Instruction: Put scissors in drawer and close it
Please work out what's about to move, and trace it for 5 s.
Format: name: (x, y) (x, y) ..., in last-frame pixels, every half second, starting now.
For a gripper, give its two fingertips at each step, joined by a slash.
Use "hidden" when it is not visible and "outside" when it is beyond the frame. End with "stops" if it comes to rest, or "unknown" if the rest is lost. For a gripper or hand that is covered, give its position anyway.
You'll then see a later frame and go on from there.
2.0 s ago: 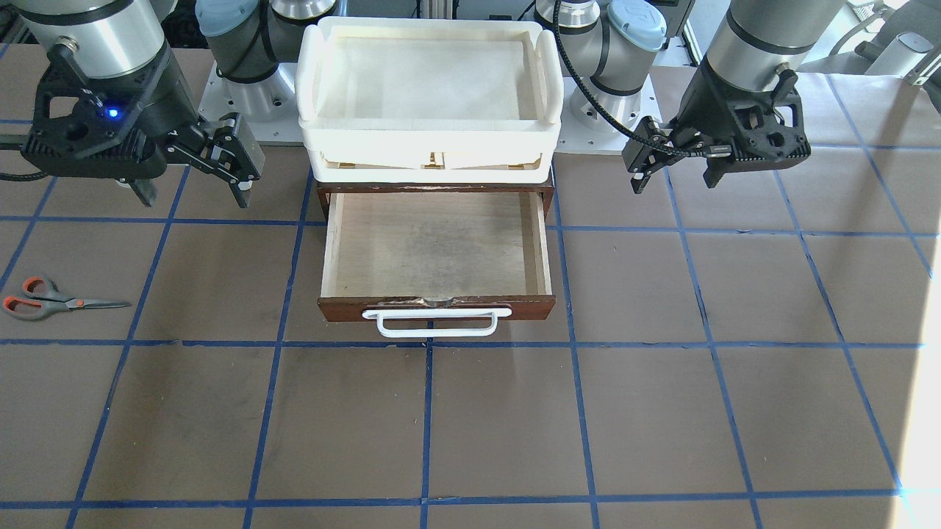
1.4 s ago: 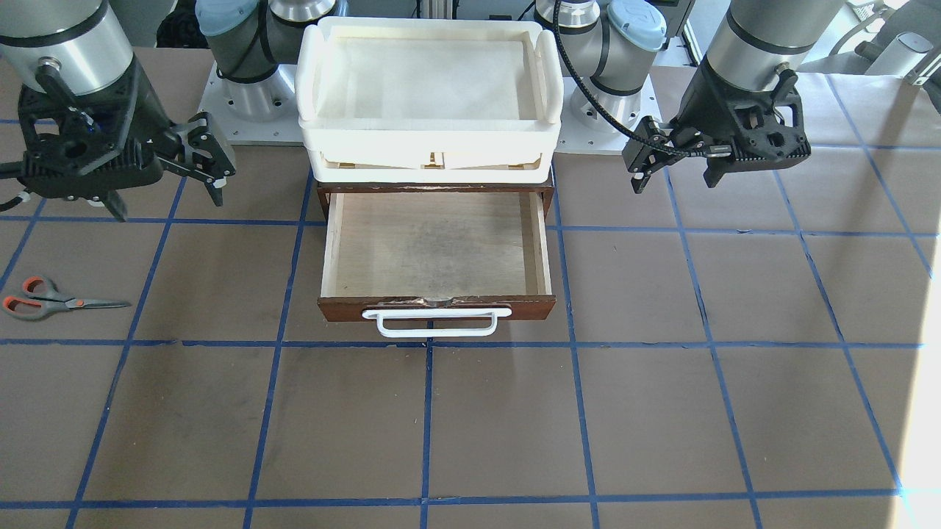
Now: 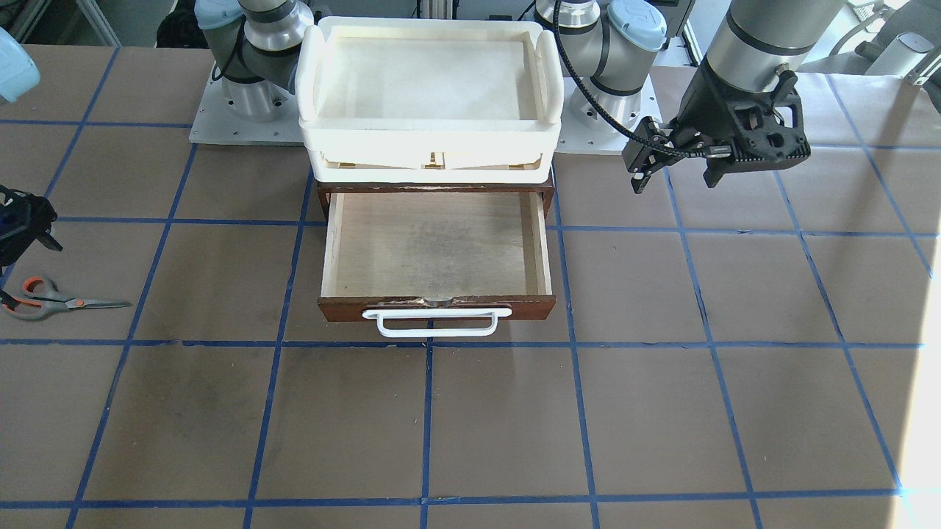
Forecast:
orange and grey scissors: (57, 301) (57, 301) (57, 301) (57, 301) (57, 301) (49, 302) (27, 304) (5, 305) (107, 292) (221, 277) (326, 264)
robot's right gripper: (62, 249)/(21, 298) (62, 275)/(33, 322) (82, 281)/(55, 326) (88, 281)/(63, 325) (82, 289)/(66, 317) (78, 291)/(67, 309) (66, 292)/(57, 307) outside (8, 293)/outside (176, 283)/(161, 304) (348, 254)/(342, 273)

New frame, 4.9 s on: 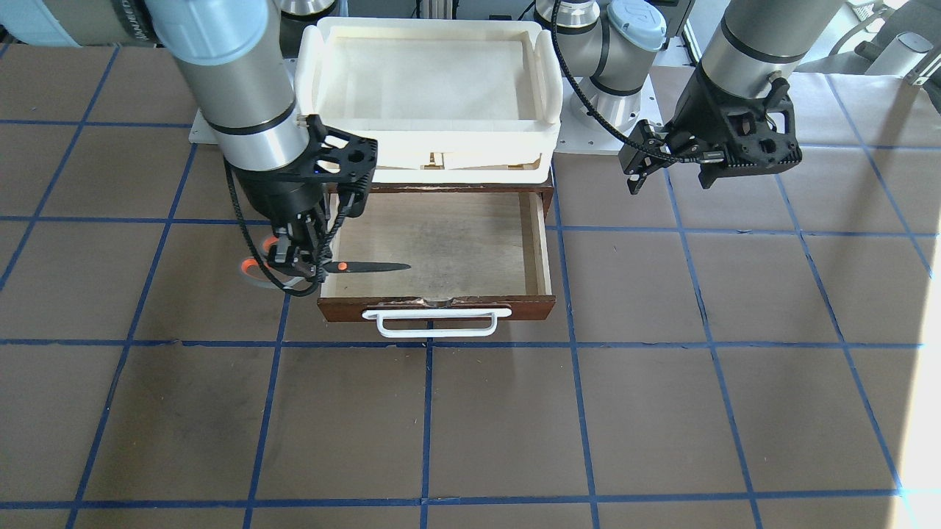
orange and grey scissors: (315, 264) (376, 262) (419, 259) (429, 257) stops
robot's left gripper: (701, 183)/(635, 189) (701, 183)/(635, 189) (701, 183)/(635, 189) (701, 183)/(635, 189) (701, 184)/(635, 189) (701, 184)/(635, 189) (703, 184)/(637, 190) (711, 183)/(643, 188) (710, 183)/(643, 188) (717, 180)/(648, 186) (722, 183)/(653, 190)
robot's right gripper: (321, 259)/(314, 278) (405, 255)/(405, 273) (428, 253)/(428, 271) (438, 251)/(436, 268) (443, 249)/(442, 266) (443, 248)/(441, 265) (443, 249)/(442, 267) (443, 250)/(442, 267) (448, 248)/(445, 272) (454, 227)/(449, 277) (435, 205)/(416, 255)

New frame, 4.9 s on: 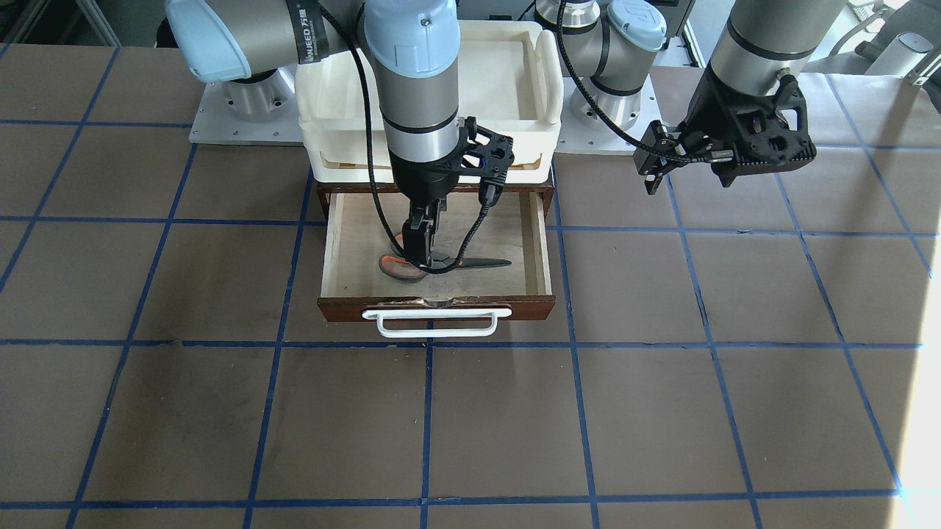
orange and grey scissors: (434, 260) (434, 260) (434, 260) (434, 260) (434, 260) (434, 260) (434, 259) (434, 255) (435, 250) (435, 239) (435, 223)
wooden drawer with white handle: (437, 256) (437, 256) (437, 256) (437, 256) (437, 256) (437, 256) (437, 254) (437, 250) (437, 246) (437, 237) (437, 225)
robot's left gripper: (721, 182)/(652, 189) (721, 193)/(653, 200) (711, 212)/(643, 217) (677, 264)/(610, 268) (611, 317)/(544, 322) (548, 347)/(485, 356) (518, 355)/(460, 365) (504, 344)/(447, 355) (504, 321)/(447, 334) (505, 305)/(449, 318) (510, 283)/(453, 297)
robot's right gripper: (442, 210)/(427, 260) (383, 178)/(337, 221) (294, 172)/(219, 194) (266, 186)/(184, 187) stops

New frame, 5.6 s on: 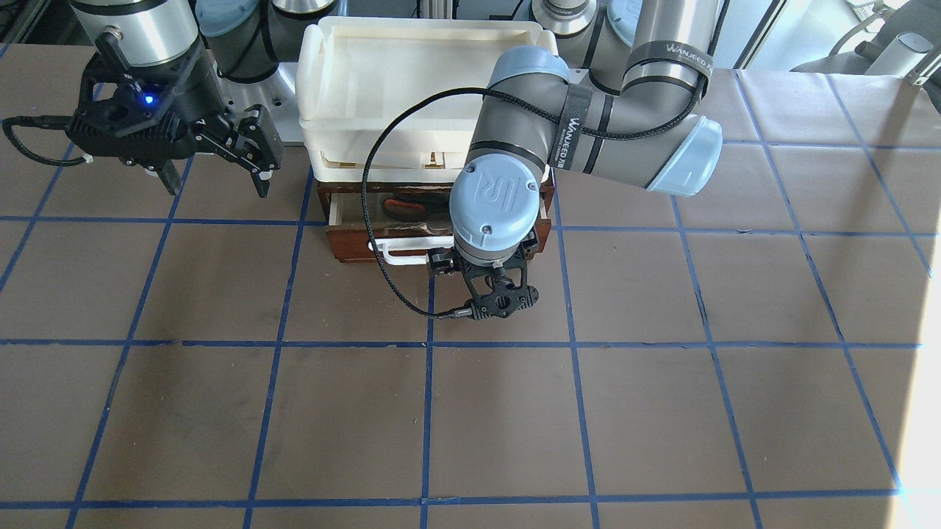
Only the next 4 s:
robot's left gripper: (511, 252)/(455, 266) (510, 234)/(456, 249) (512, 219)/(458, 235) (510, 215)/(457, 232) (528, 253)/(470, 268) (606, 296)/(539, 307) (688, 284)/(617, 296) (702, 231)/(630, 233) (703, 194)/(631, 195)

